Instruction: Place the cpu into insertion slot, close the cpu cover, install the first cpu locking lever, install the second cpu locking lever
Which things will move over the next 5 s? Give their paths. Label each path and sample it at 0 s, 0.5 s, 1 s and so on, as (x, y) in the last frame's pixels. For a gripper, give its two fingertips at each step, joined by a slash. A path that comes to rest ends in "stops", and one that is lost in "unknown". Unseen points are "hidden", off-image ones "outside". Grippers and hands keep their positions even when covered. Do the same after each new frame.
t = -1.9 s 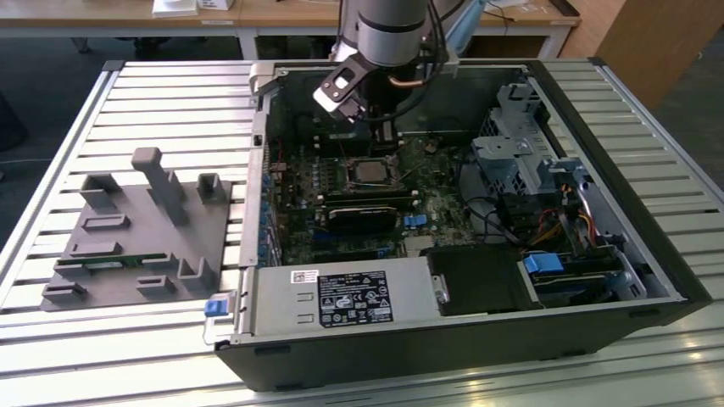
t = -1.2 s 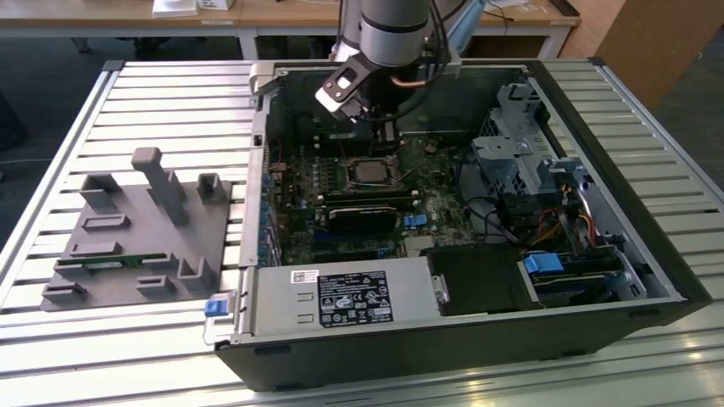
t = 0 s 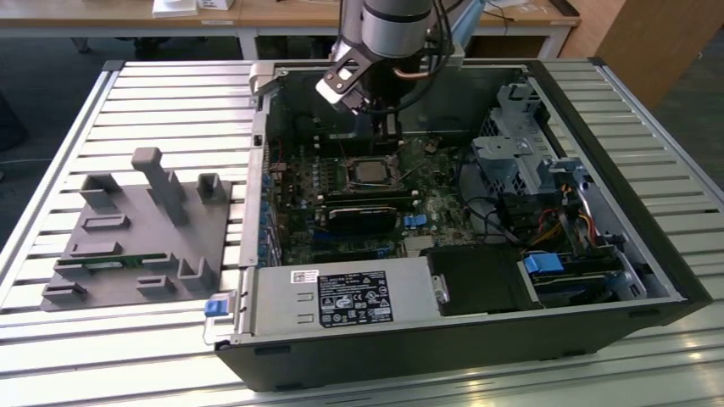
gripper: (378, 156)/(378, 155) (379, 152)/(378, 151) (379, 148)/(379, 148) (379, 147)/(379, 146) (379, 145)/(379, 144) (380, 145)/(380, 145) (380, 149)/(380, 149) (381, 151)/(381, 150) (391, 151)/(391, 151) (397, 149)/(397, 149) (401, 149)/(401, 148)

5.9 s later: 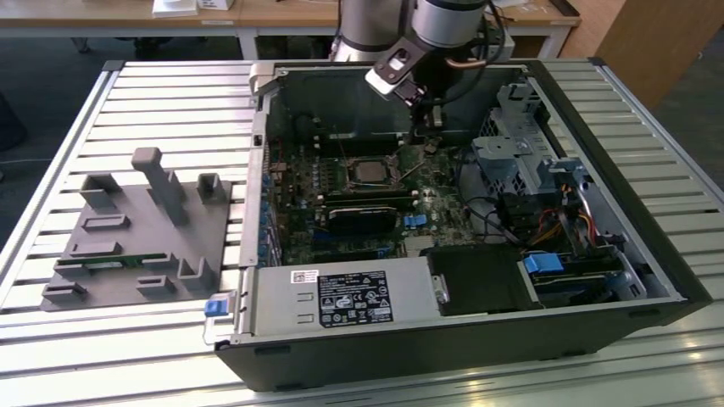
gripper: (414, 148)/(414, 148) (416, 149)/(416, 148) (423, 148)/(423, 147) (428, 147)/(428, 147) (431, 149)/(431, 149) (430, 153)/(430, 152) (429, 153)/(428, 153) (424, 154)/(423, 153) (421, 154)/(421, 153) stops

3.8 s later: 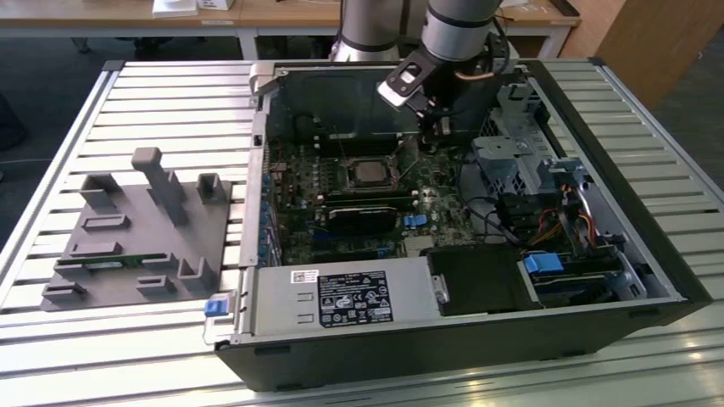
gripper: (422, 154)/(422, 153) (421, 154)/(421, 154) (418, 155)/(418, 154) (416, 155)/(416, 154) (415, 155)/(415, 154) (414, 155)/(414, 154) (413, 155)/(413, 155) (411, 155)/(411, 155) (408, 156)/(407, 155) (402, 156)/(402, 156) (396, 159)/(395, 158)

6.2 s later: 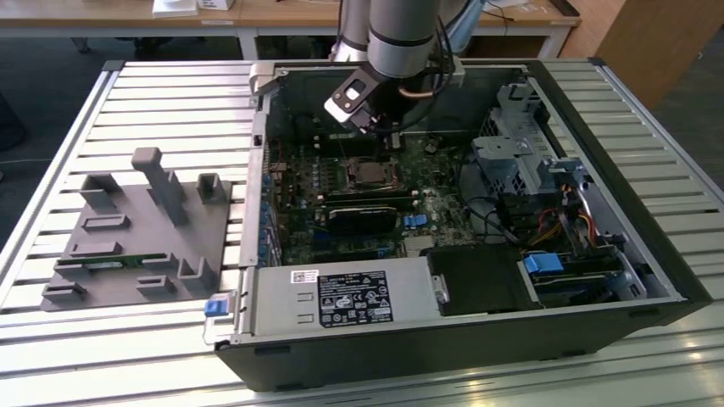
metal cpu locking lever: (388, 171) (387, 172) (387, 173) (387, 173) (387, 173) (386, 174) (385, 175) (383, 176) (380, 178) (378, 181) (376, 183)
gripper: (381, 165)/(381, 164) (381, 167)/(380, 167) (380, 169)/(380, 168) (380, 170)/(380, 169) (379, 170)/(379, 170) (378, 171)/(378, 171) (376, 172)/(376, 171) (373, 172)/(373, 172) (370, 172)/(370, 172) (369, 173)/(369, 172) (363, 173)/(362, 172)

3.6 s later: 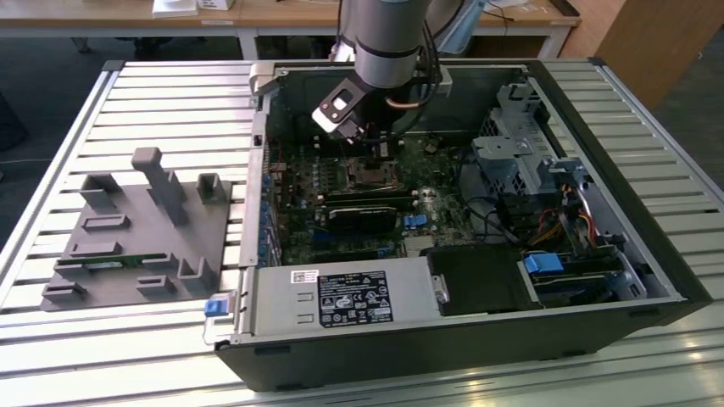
metal cpu locking lever: (382, 176) (380, 179) (378, 181) (375, 183) stops

